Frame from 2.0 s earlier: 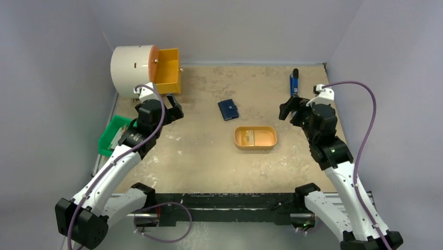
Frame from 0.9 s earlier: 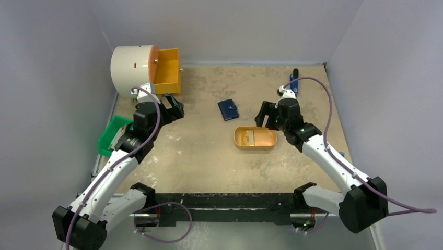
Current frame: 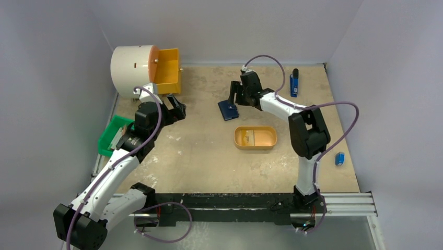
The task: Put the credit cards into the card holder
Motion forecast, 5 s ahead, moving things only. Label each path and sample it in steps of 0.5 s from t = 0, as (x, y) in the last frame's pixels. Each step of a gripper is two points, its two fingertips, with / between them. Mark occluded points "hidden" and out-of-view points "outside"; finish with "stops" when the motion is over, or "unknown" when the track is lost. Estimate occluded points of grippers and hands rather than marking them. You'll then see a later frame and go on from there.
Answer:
dark blue card holder: (228, 110) (228, 111) (226, 115) (215, 129) (212, 148) (215, 152) (218, 155) (219, 158) stops
robot's left gripper: (166, 111)/(185, 106) (167, 112)/(185, 106) (167, 112)/(186, 106) (168, 111)/(186, 106) (170, 113)/(188, 108) (191, 137)/(206, 133) (199, 150)/(213, 146) (203, 153)/(215, 149) (200, 145)/(213, 141) (210, 146)/(216, 144) (213, 148)/(215, 148)
robot's right gripper: (229, 101)/(242, 102) (227, 108)/(238, 108) (228, 115)/(236, 115) (213, 129)/(221, 128) (217, 152)/(225, 151) (224, 157)/(235, 156) (224, 159)/(234, 157) (220, 163)/(230, 160) (219, 153)/(233, 149) (220, 152)/(230, 149) (217, 152)/(225, 150)

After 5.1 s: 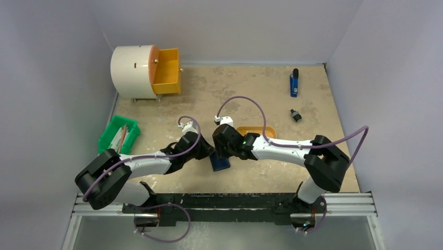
robot's left gripper: (214, 149)/(215, 149) (214, 151)/(214, 151) (213, 151)/(214, 151) (213, 151)/(214, 151) (214, 152)/(214, 151) (214, 151)/(215, 151) (213, 151)/(216, 149) (221, 157)/(222, 157) (221, 157)/(221, 157) (216, 156)/(223, 152) (205, 158)/(217, 153)
robot's right gripper: (217, 153)/(225, 150) (217, 157)/(224, 154) (219, 157)/(225, 154) (221, 155)/(222, 155) (225, 156)/(225, 156) (227, 156)/(227, 156) (227, 158)/(227, 158) (224, 159)/(224, 159) (226, 159)/(227, 159) (227, 156)/(228, 156) (219, 151)/(219, 151)

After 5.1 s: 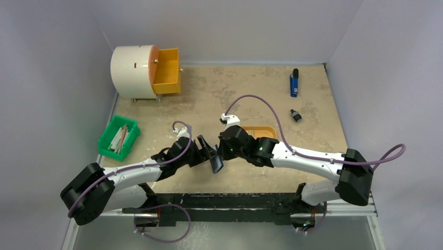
robot's left gripper: (204, 158)/(216, 153) (204, 158)/(208, 156) (203, 158)/(207, 157) (203, 158)/(207, 157) (203, 158)/(207, 157) (202, 158)/(207, 157) (196, 159)/(206, 156) (195, 157)/(204, 154) (194, 157)/(204, 154) (195, 157)/(205, 154) (195, 153)/(207, 150)
robot's right gripper: (218, 151)/(218, 151) (222, 153)/(222, 153) (228, 161)/(239, 159) (212, 156)/(226, 152) (213, 164)/(227, 161) (216, 163)/(221, 162) (223, 163)/(224, 163) stops

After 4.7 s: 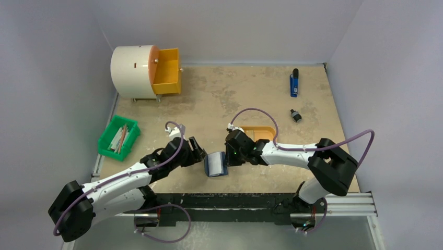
dark blue card holder: (216, 164) (215, 162) (215, 162) (211, 162) (209, 162) stops
robot's left gripper: (195, 157)/(206, 154) (198, 143)/(209, 140) (207, 152)/(217, 150) (207, 159)/(217, 157) (204, 160)/(214, 159) (203, 160)/(215, 158) (203, 160)/(208, 159) (203, 160)/(204, 160) (203, 160)/(203, 160) (203, 160)/(203, 160) (193, 155)/(203, 154)
robot's right gripper: (224, 163)/(226, 163) (224, 160)/(225, 160) (224, 160)/(225, 160) (223, 160)/(224, 160) (222, 160)/(223, 160) (221, 159)/(222, 159) (221, 159)/(222, 159) (224, 160)/(226, 159) (222, 157)/(228, 156) (209, 163)/(212, 162) (213, 165)/(216, 164)

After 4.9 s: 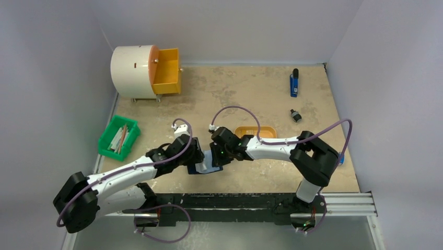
robot's left gripper: (193, 157)/(203, 156) (205, 150)/(212, 148) (205, 150)/(214, 148) (193, 158)/(205, 156) (200, 164)/(214, 167) (193, 163)/(208, 166) (194, 165)/(210, 170) (192, 166)/(207, 170) (191, 162)/(203, 163) (186, 163)/(193, 162) (182, 159)/(188, 157)

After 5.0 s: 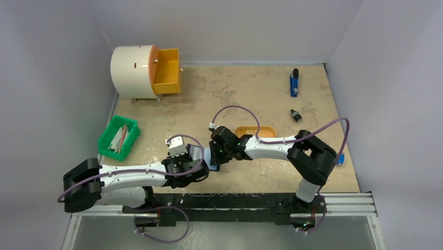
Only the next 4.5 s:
robot's left gripper: (182, 159)/(188, 157) (182, 162)/(189, 160) (185, 155)/(193, 152) (189, 149)/(196, 146) (206, 154)/(209, 153) (208, 155)/(210, 154) (194, 157)/(200, 155) (191, 154)/(198, 151) stops
robot's right gripper: (211, 163)/(214, 163) (211, 163)/(214, 163) (211, 163)/(213, 162) (211, 162)/(213, 162) (211, 162)/(213, 162) (210, 162)/(213, 162) (210, 162)/(213, 161) (206, 157)/(210, 156) (201, 155)/(206, 154) (196, 151)/(201, 151)

